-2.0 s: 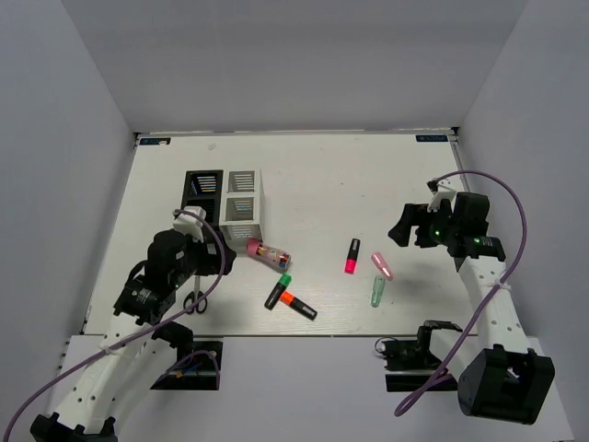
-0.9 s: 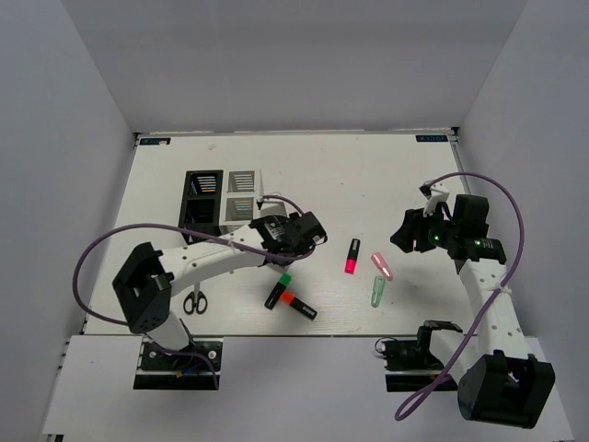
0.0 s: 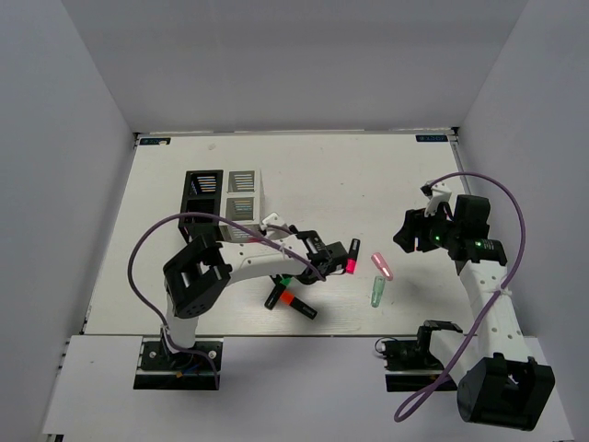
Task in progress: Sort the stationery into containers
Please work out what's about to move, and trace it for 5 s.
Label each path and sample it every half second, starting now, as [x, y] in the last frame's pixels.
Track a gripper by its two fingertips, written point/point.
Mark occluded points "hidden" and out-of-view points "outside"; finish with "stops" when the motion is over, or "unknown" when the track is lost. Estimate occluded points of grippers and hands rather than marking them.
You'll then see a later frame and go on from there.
clear tube with pink cap: [269, 255] hidden hidden hidden [266, 274] [260, 274] hidden [248, 289] [261, 288] [269, 274] hidden
green highlighter: [278, 291] [278, 291] [278, 291] [278, 294] [277, 299] [277, 302] stops
robot's left gripper: [271, 266]/[290, 251] [267, 267]/[286, 252] [272, 266]/[287, 253] [270, 272]/[284, 261] [272, 290]/[287, 281] [257, 294]/[279, 279] [236, 291]/[255, 274] [230, 287]/[243, 273] [242, 285]/[252, 274] [261, 241]/[277, 235] [220, 153]/[238, 155]

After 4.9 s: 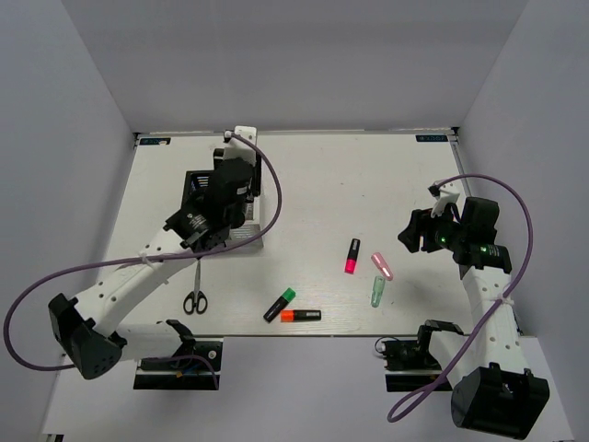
robot's left gripper: [233, 166]/[251, 167] [199, 123]/[215, 124] [170, 150]/[185, 147] [183, 152]/[198, 149] [188, 155]/[202, 152] [188, 152]/[203, 149] [192, 157]/[206, 154] [187, 156]/[213, 151] [204, 169]/[213, 166] [212, 303]/[215, 302] [206, 308]/[214, 305]
robot's right gripper: [400, 235]/[418, 231] [398, 237]/[416, 232] [397, 239]/[415, 236] [398, 240]/[415, 237] [398, 241]/[415, 238] [398, 241]/[415, 238] [397, 241]/[415, 238] [397, 241]/[416, 237] [391, 246]/[408, 239] [386, 249]/[395, 243] [386, 249]/[395, 243]

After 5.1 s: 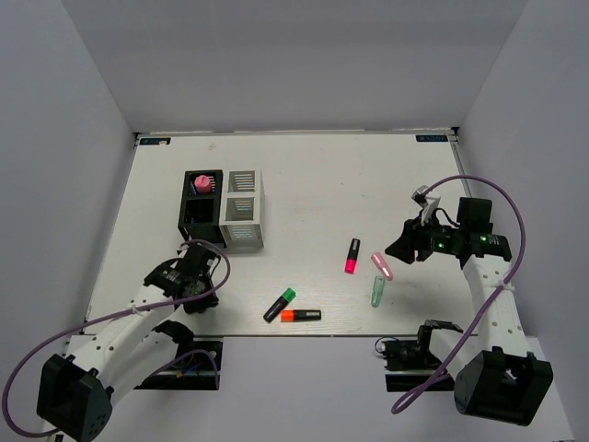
black-handled scissors: hidden hidden [196, 290] [203, 270] [214, 237] [216, 209] [214, 196] [213, 193] [214, 200] [212, 193] [204, 160]
robot's left gripper: [205, 307]/[213, 304] [202, 302]/[210, 300] [202, 304]/[207, 303] [206, 302]/[206, 302] [228, 247]/[228, 247] [220, 192]/[220, 192] [225, 174]/[225, 174] [214, 177]/[214, 177] [217, 183]/[217, 183] [217, 188]/[217, 188] [210, 123]/[210, 123]

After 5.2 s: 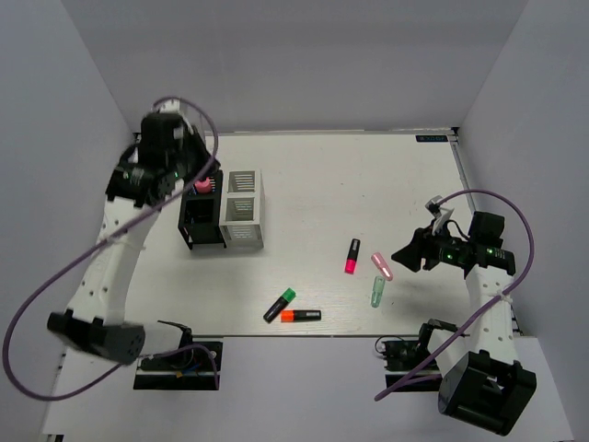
black-handled scissors: [200, 143] [197, 186] [202, 189] hidden [198, 208] [190, 213] [195, 192] [197, 186] [193, 184] [185, 191] [183, 200]
robot's left gripper: [216, 163]/[216, 163] [198, 190]/[198, 190] [203, 193]/[203, 193] [205, 205]/[205, 205] [185, 217]/[185, 217] [187, 216]/[187, 216] [191, 196]/[191, 196] [192, 191]/[192, 191] [181, 187]/[181, 187] [169, 203]/[169, 203] [169, 209]/[169, 209]
robot's right gripper: [392, 255]/[403, 249] [392, 256]/[402, 250] [390, 259]/[400, 252] [388, 261]/[397, 254] [388, 262]/[397, 255] stops

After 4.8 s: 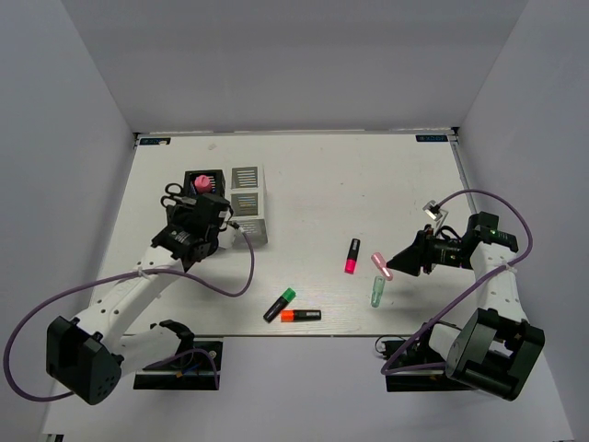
robot's left gripper: [169, 208]/[169, 208] [172, 211]/[172, 211] [178, 206]/[174, 218] [192, 191]/[192, 191] [218, 203]/[218, 203] [244, 214]/[244, 214] [250, 210]/[250, 210] [241, 213]/[241, 213] [235, 215]/[235, 215] [233, 216]/[233, 216] [229, 217]/[229, 217]
robot's right gripper: [387, 263]/[393, 258] [387, 262]/[393, 257] [388, 262]/[394, 256] [392, 258]/[392, 258] [398, 245]/[399, 245] stops

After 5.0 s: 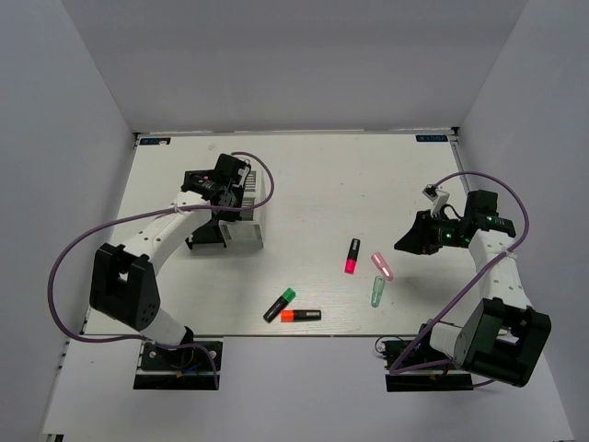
green highlighter: [280, 305] [280, 305] [280, 305] [280, 305] [280, 305] [280, 305] [277, 303] [282, 286] [265, 187] hidden hidden
robot's left gripper: [229, 217]/[229, 217] [234, 202]/[249, 205] [228, 196]/[250, 199] [228, 280]/[237, 284] [264, 290]/[278, 302] [282, 286]/[295, 297] [281, 294]/[287, 300] [281, 286]/[287, 292] [266, 169]/[274, 172] [249, 153]/[257, 155] [240, 154]/[248, 155]
robot's right gripper: [395, 245]/[398, 244] [395, 245]/[399, 244] [396, 243]/[396, 243] [363, 236]/[375, 233] [354, 248]/[368, 244] [355, 247]/[369, 242] [358, 246]/[372, 242] [356, 245]/[377, 239] [360, 243]/[361, 242] [351, 260]/[354, 253] [351, 258]/[355, 250]

